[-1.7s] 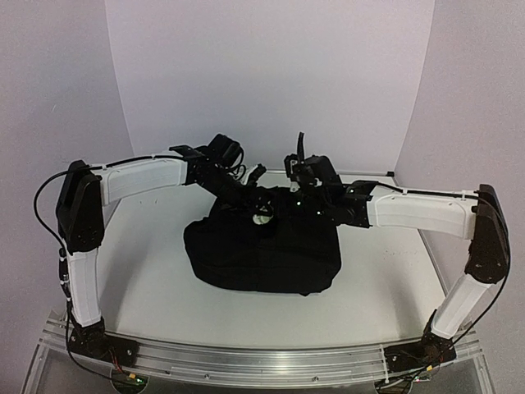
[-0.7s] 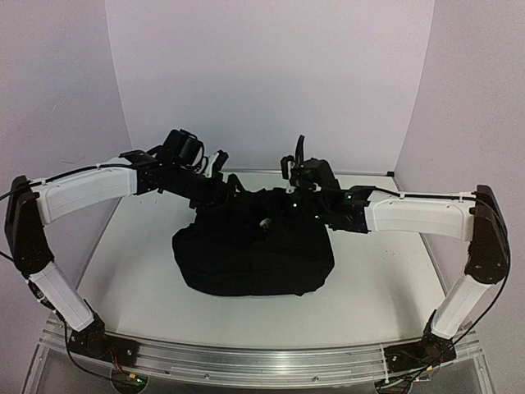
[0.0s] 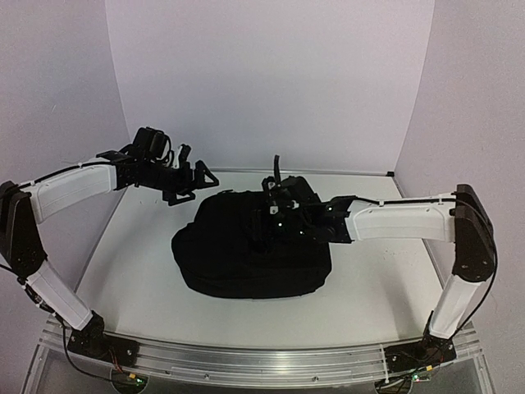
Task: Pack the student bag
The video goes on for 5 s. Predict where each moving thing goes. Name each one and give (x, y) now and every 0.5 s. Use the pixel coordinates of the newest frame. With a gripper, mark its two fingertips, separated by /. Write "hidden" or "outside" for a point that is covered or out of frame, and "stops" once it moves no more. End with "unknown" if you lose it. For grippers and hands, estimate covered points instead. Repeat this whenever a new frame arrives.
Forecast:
left gripper: (219, 183)/(195, 198) (211, 194)/(193, 209) (205, 204)/(193, 218) (205, 209)/(199, 218) (205, 210)/(201, 217) (205, 211)/(202, 216) (209, 197)/(197, 204) (236, 186)/(214, 197) (254, 201)/(242, 210) (246, 212)/(242, 216) (244, 216)/(242, 219)
right gripper: (250, 230)/(263, 248) (253, 209)/(267, 225) (256, 193)/(270, 206) (256, 193)/(269, 206) (255, 192)/(266, 204) (263, 192)/(274, 204) (269, 191)/(282, 204) (266, 190)/(282, 203) (268, 192)/(283, 204) (265, 196)/(277, 207) (260, 200)/(271, 210)

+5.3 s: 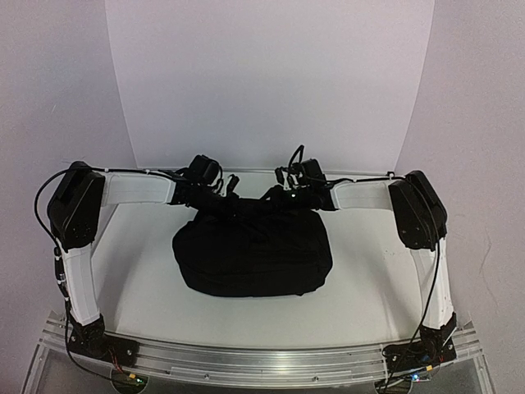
left gripper: (244, 217)/(242, 219) (243, 217)/(240, 219) (243, 217)/(240, 219) (243, 217)/(240, 219) (243, 217)/(240, 219) (241, 214)/(238, 217) (245, 208)/(234, 216) (249, 205)/(234, 215) (255, 213)/(252, 216) (282, 206)/(278, 209) (262, 185)/(242, 198)
right gripper: (258, 201)/(268, 210) (253, 200)/(262, 209) (255, 202)/(262, 210) (257, 204)/(263, 212) (260, 208)/(262, 211) (264, 208)/(266, 211) (273, 208)/(275, 212) (284, 212)/(286, 216) (299, 229)/(302, 234) (293, 241)/(296, 245) (298, 211)/(310, 228)

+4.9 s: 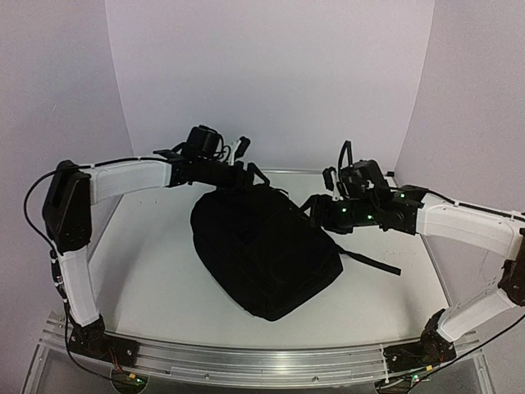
black backpack: (262, 248) (262, 248) (262, 248) (262, 248) (262, 248) (262, 249) (258, 249) (247, 248) stops
left gripper: (270, 182)/(250, 195) (211, 205)/(189, 221) (196, 211)/(178, 228) (198, 219)/(188, 232) (199, 223)/(197, 227) (201, 220)/(199, 223) (206, 206)/(204, 209) (217, 175)/(206, 180) (250, 184)/(233, 194) (274, 218)/(260, 226) (277, 234)/(270, 243)
right gripper: (299, 211)/(311, 227) (291, 215)/(302, 229) (290, 214)/(300, 227) (295, 214)/(300, 223) (297, 211)/(300, 215) (277, 215)/(280, 218) (266, 222)/(269, 226) (264, 227)/(267, 231) (290, 218)/(294, 225) (301, 220)/(303, 227) (300, 224)/(301, 230)

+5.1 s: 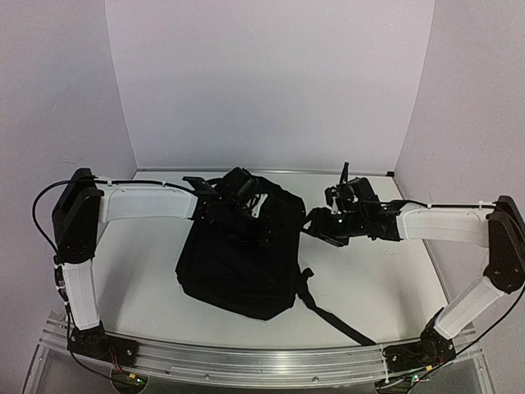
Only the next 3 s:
left gripper: (277, 236)/(271, 245) (274, 240)/(270, 244) (269, 237)/(266, 239) (245, 225)/(243, 227) (213, 223)/(210, 226) (213, 221)/(208, 225) (184, 203)/(175, 208)
right gripper: (299, 224)/(300, 231) (296, 237)/(297, 242) (292, 249)/(294, 252) (295, 249)/(297, 252) (296, 247)/(298, 250) (301, 240)/(303, 246) (325, 211)/(330, 219)

